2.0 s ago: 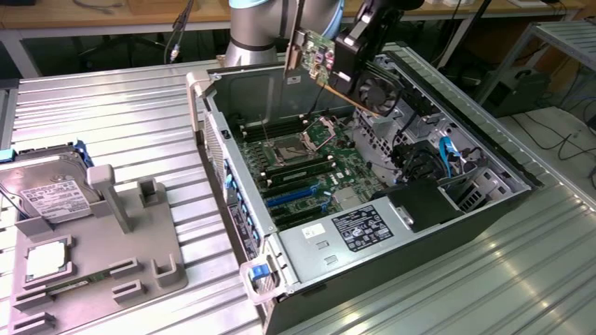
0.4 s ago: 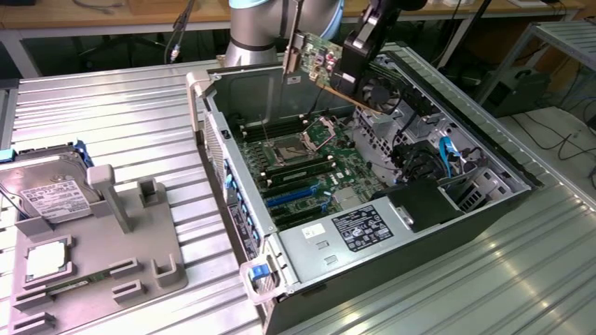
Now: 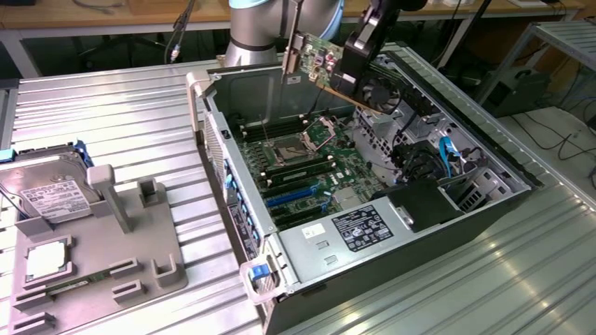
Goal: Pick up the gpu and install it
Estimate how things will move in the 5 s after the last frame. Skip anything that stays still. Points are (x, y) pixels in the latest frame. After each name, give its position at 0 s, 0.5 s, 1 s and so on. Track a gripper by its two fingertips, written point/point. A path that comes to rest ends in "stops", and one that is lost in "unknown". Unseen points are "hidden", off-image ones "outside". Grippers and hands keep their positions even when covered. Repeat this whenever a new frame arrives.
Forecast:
green graphics card: (342, 73) (342, 74) (341, 74) (340, 76) (339, 77) (338, 79) (337, 82) (336, 85) (336, 87) (336, 90) (337, 93)
gripper: (351, 85)/(346, 92) (351, 85)/(347, 92) (351, 86)/(347, 93) (350, 86)/(347, 94) (348, 88)/(346, 96) (347, 91)/(346, 99) (345, 94)/(346, 103) (344, 96)/(346, 105) (343, 98)/(346, 107) stops

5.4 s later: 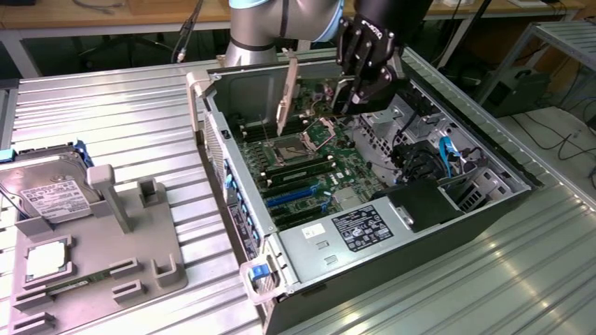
green graphics card: (338, 96) (338, 97) (338, 99) (337, 101) (334, 110) (330, 119) (328, 126) (327, 133) (325, 140) (324, 145) (323, 147)
gripper: (343, 102)/(349, 111) (344, 101)/(350, 110) (343, 102)/(349, 111) (342, 104)/(349, 113) (341, 108)/(348, 117) (337, 117)/(344, 125) (331, 135)/(337, 143) (329, 140)/(335, 149) (329, 143)/(334, 152) stops

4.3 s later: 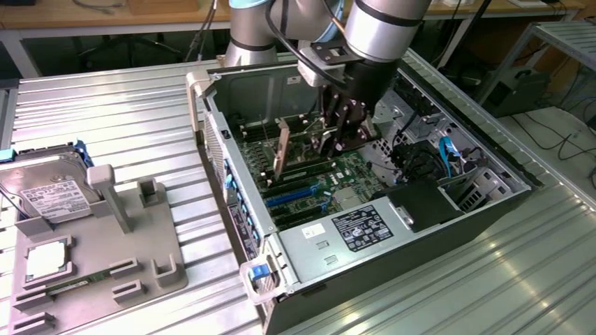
green graphics card: (324, 144) (323, 146) (322, 148) (321, 149) (320, 151) (319, 154) (317, 157) (314, 158) (312, 159) (310, 159) (306, 160)
gripper: (328, 145)/(334, 154) (328, 147)/(333, 155) (327, 148)/(333, 157) (327, 149)/(333, 158) (325, 152)/(330, 160) (324, 155)/(330, 164) (323, 158)/(328, 166) (319, 159)/(324, 168) (318, 161)/(323, 169) (317, 162)/(322, 170) (313, 163)/(318, 172)

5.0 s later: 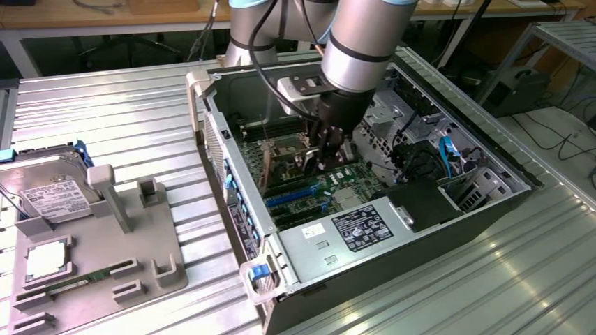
green graphics card: (306, 160) (302, 162) (299, 164) (296, 166) (293, 168) (290, 170) (286, 172) stops
gripper: (313, 163)/(318, 172) (310, 166)/(315, 174) (306, 168)/(311, 177) (306, 169)/(310, 178) (303, 172)/(308, 180) (300, 175)/(305, 183) (297, 177)/(302, 185) (295, 178)/(299, 187) stops

